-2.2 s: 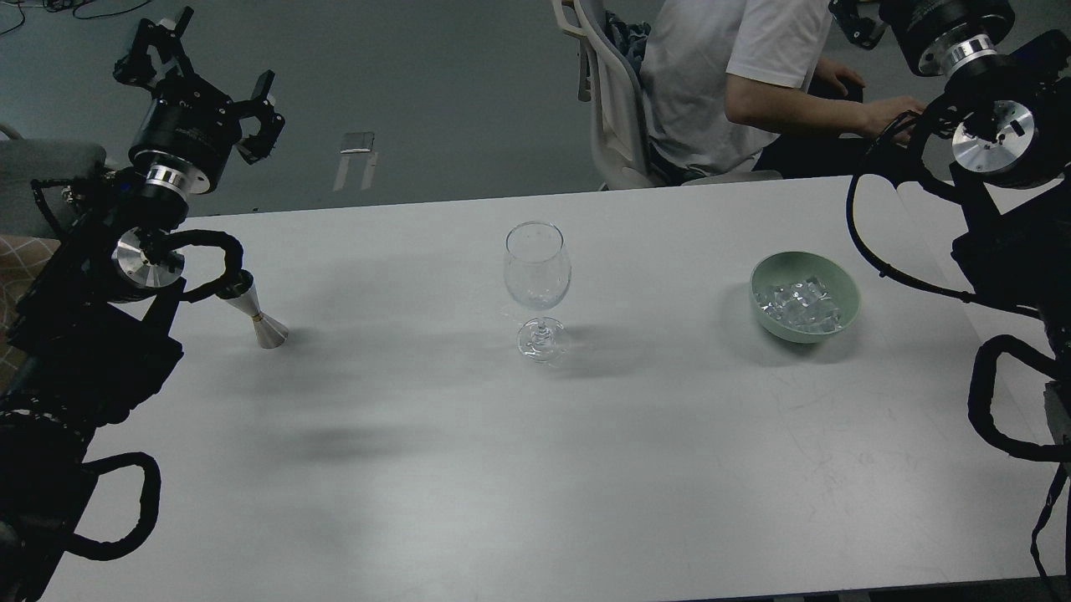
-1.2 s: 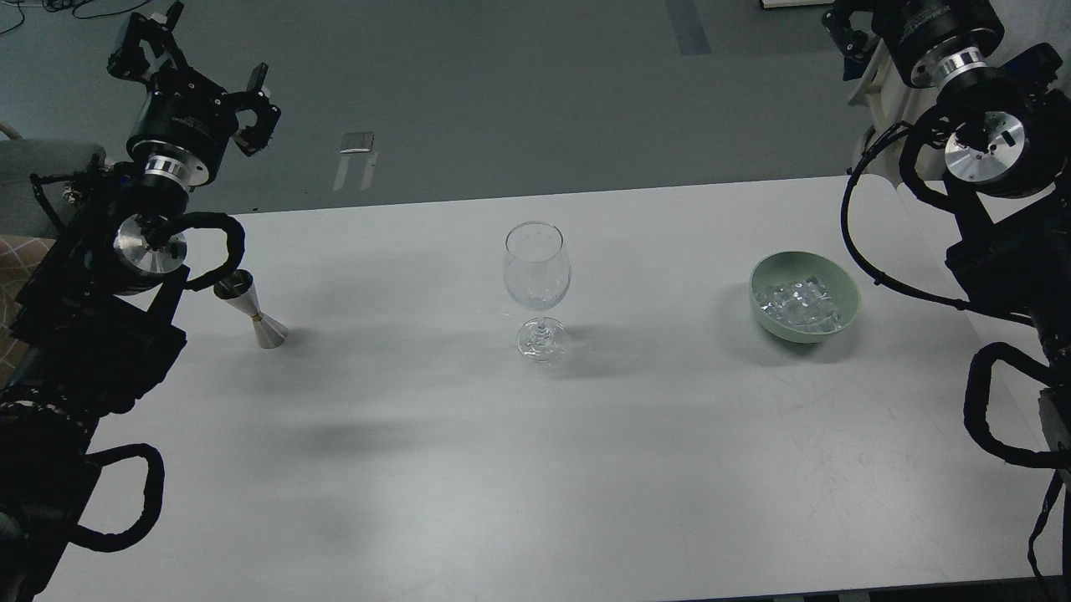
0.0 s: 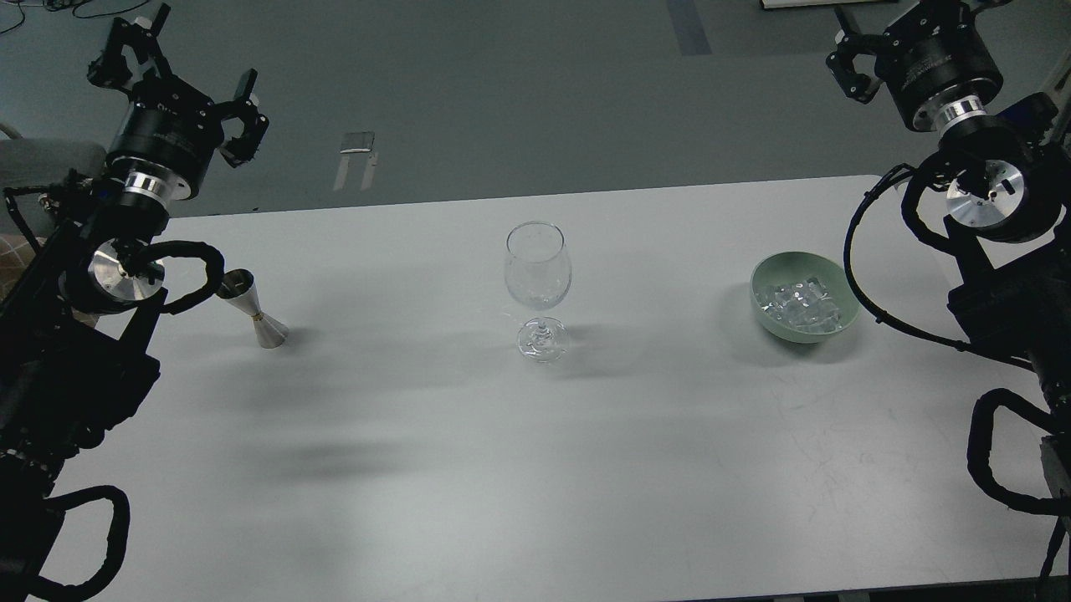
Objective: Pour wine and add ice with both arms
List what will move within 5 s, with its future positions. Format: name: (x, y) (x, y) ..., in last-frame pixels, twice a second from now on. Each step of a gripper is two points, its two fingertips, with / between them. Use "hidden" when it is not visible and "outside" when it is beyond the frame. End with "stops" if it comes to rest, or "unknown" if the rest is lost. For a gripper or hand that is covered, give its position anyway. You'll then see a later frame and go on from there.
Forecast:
robot's left gripper: (166, 16)/(247, 73) (143, 78)/(223, 142) (58, 222)/(165, 263) (126, 324)/(217, 337) (131, 330)/(220, 334) (185, 345)/(260, 347) (220, 327)/(275, 330) (226, 314)/(274, 317) (228, 308)/(274, 311) (230, 301)/(268, 303) (229, 288)/(262, 289)
robot's right gripper: outside/(845, 9) outside/(859, 27) outside/(859, 29) outside/(863, 32) outside/(861, 35) outside/(863, 38) outside/(905, 42) outside/(916, 46) outside/(927, 51) stops

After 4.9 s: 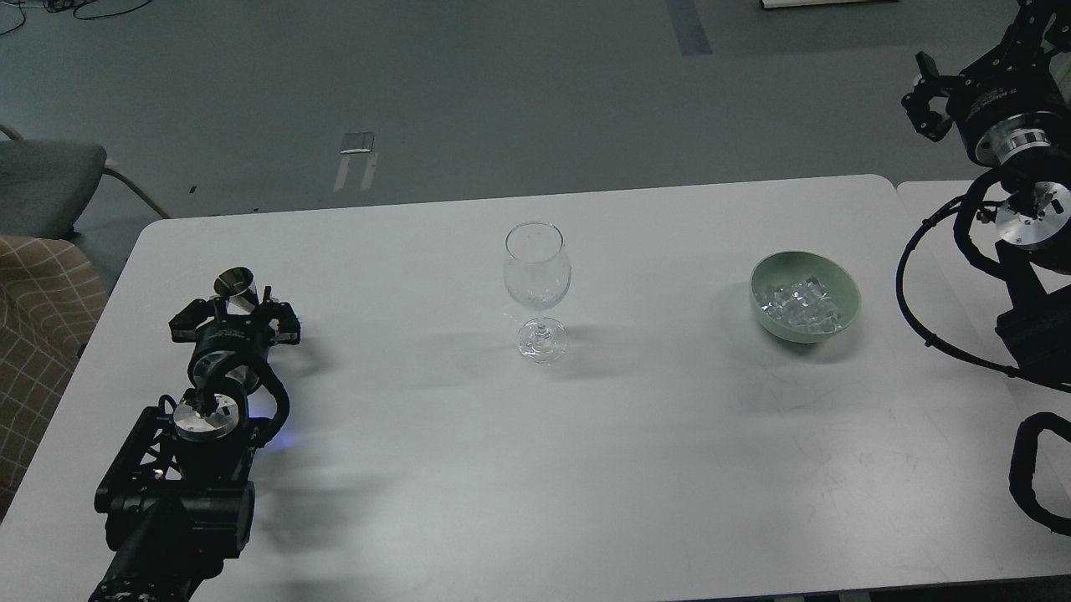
steel jigger: (253, 308) (244, 306) (237, 273) (239, 187) (306, 166) (373, 180) (416, 189) (462, 204) (476, 219) (471, 215) (461, 206)
robot's left gripper: (228, 291)/(266, 292) (236, 287)/(248, 288) (234, 266)/(242, 266) (230, 152)/(237, 152) (322, 143)/(328, 145) (381, 157)/(387, 160) (425, 162)/(430, 165) (475, 183)/(479, 186) (494, 191)/(498, 195) (485, 192)/(489, 196) (479, 182)/(483, 186)
robot's right gripper: outside/(925, 55) outside/(925, 54) outside/(923, 59) outside/(937, 62) (1022, 1)/(937, 66) (1033, 7)/(947, 72) (1039, 9)/(953, 74) outside/(957, 66) stops

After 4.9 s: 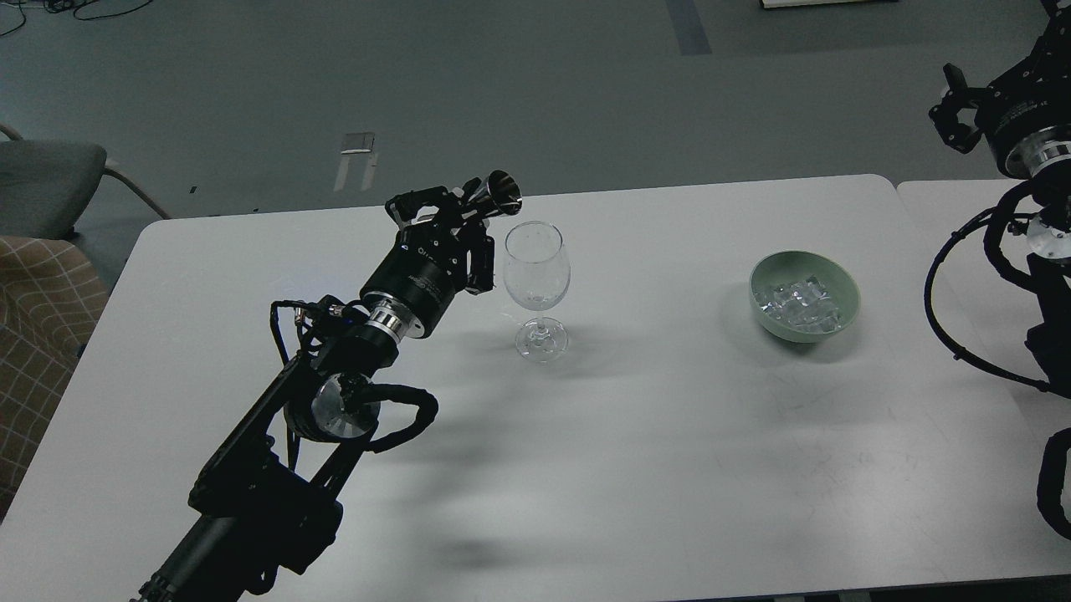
steel jigger: (462, 207) (456, 202) (457, 196) (463, 199) (462, 193) (460, 186) (465, 179) (481, 176) (441, 163) (311, 164) (279, 233)
robot's left gripper: (479, 186)/(483, 189) (475, 179)/(478, 183) (469, 172)/(472, 175) (476, 174)/(479, 177) (476, 167)/(478, 171) (476, 161)/(477, 165) (482, 153)/(482, 157) (503, 150)/(503, 154) (444, 102)/(445, 105) (300, 136)/(301, 136) (286, 238)/(291, 239)
robot's right gripper: outside/(953, 66) outside/(952, 60) outside/(952, 59) outside/(956, 55) outside/(957, 51) outside/(966, 46) outside/(966, 50) outside/(966, 49) outside/(965, 48) outside/(965, 61) outside/(971, 67)

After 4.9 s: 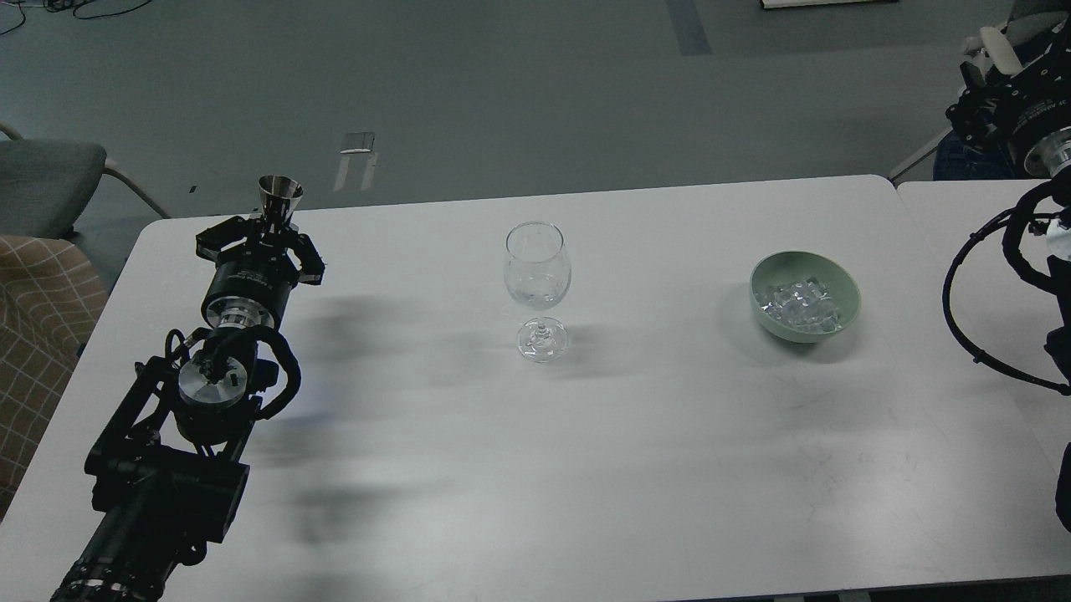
steel jigger: (274, 226) (288, 251) (291, 262) (292, 269) (289, 276) stops
robot's left gripper: (278, 213)/(279, 213) (286, 244)/(300, 247) (275, 234)/(303, 241) (270, 235)/(304, 244) (263, 230)/(312, 243) (254, 211)/(314, 227) (215, 138)/(295, 162) (114, 47)/(214, 83) outside/(146, 40) outside/(160, 63) (94, 54)/(179, 114)
robot's right gripper: outside/(971, 65) outside/(971, 64) outside/(970, 67) outside/(967, 64) (1052, 3)/(966, 70) (1050, 4)/(963, 71) outside/(961, 59) outside/(1001, 57) outside/(951, 45) (928, 23)/(968, 65) (806, 212)/(858, 204)

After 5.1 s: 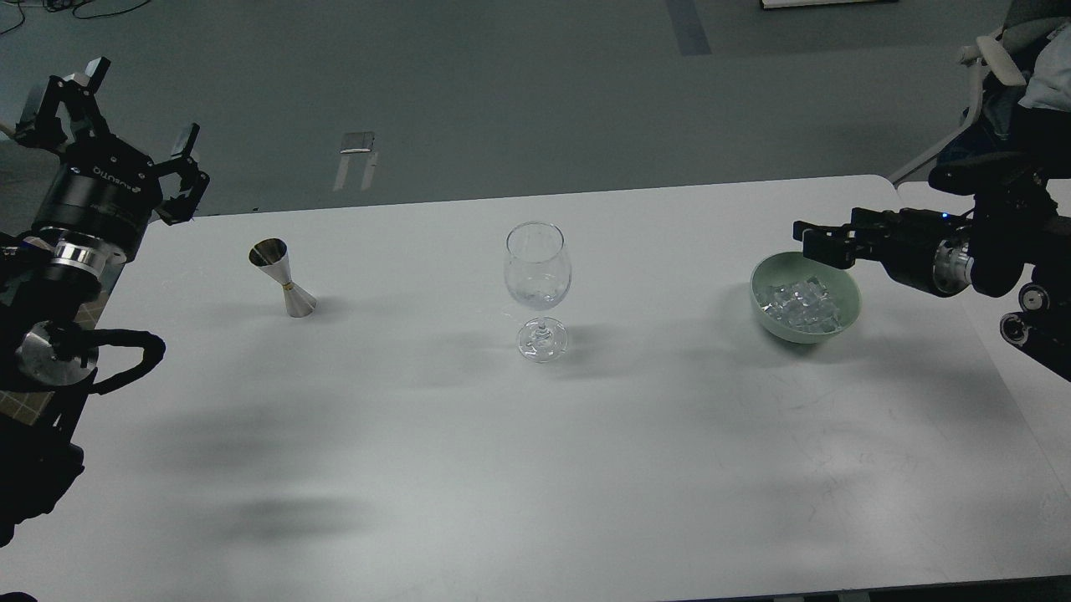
clear ice cube: (810, 291) (810, 291) (810, 291) (809, 291) (804, 250) (633, 137) (539, 168) (524, 194) (539, 205) (539, 263) (537, 293)
robot's left gripper: (101, 64)/(185, 123) (106, 75)/(188, 133) (106, 90)/(187, 146) (101, 91)/(183, 146) (90, 86)/(173, 143) (86, 85)/(169, 142) (53, 72)/(140, 132) stops
robot's right gripper: (799, 231)/(850, 221) (805, 287)/(850, 270) (788, 296)/(819, 284) (794, 302)/(810, 295) (795, 272)/(795, 272) (624, 122)/(624, 122) (516, 183)/(516, 183) (515, 204)/(515, 204) (536, 215)/(536, 215) (521, 218)/(547, 202) (514, 120)/(576, 97)

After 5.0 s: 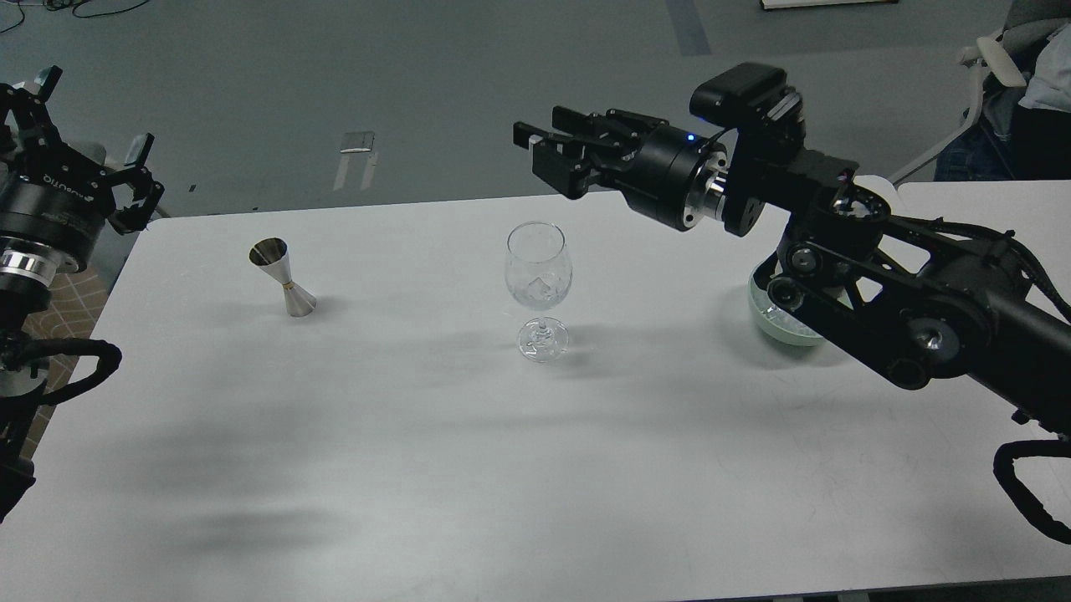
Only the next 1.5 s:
robot's right gripper: (511, 152)/(571, 125) outside outside outside/(832, 51)

